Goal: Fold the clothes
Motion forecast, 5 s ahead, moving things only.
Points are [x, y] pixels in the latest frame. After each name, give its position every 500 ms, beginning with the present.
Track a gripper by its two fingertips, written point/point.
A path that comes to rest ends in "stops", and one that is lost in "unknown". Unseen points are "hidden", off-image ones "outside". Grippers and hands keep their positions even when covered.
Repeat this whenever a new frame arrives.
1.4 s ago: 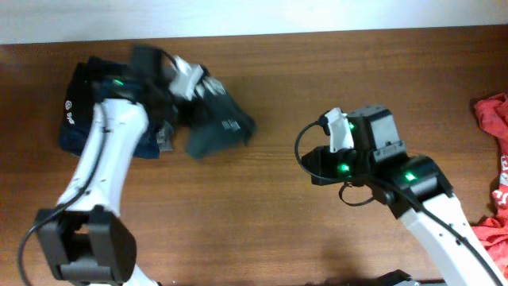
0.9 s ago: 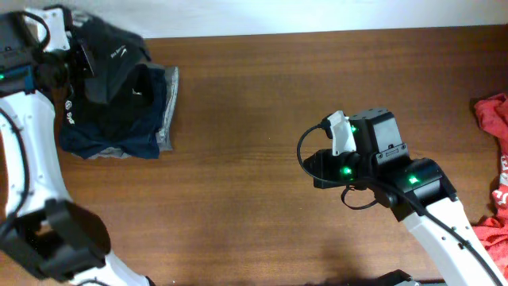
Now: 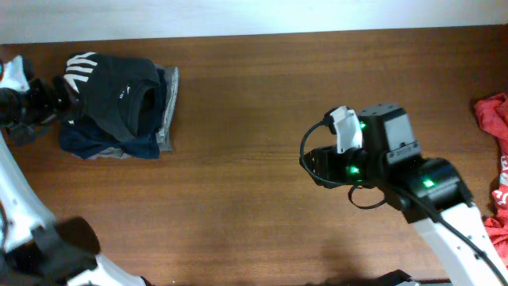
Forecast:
robot's left gripper: [52, 128]/[87, 102] [89, 155]/[153, 162] [114, 174]/[170, 173] [117, 170]/[172, 170] [117, 171]/[172, 170] [118, 170]/[172, 170] [118, 170]/[172, 170] [116, 169]/[170, 169] [130, 176]/[176, 176] [147, 192]/[188, 193] [150, 192]/[190, 193]
robot's right gripper: [301, 162]/[316, 159] [301, 165]/[336, 144] [331, 204]/[368, 168] [331, 208]/[368, 174] [361, 178]/[412, 154] [340, 200]/[379, 185] [333, 199]/[370, 183] stops

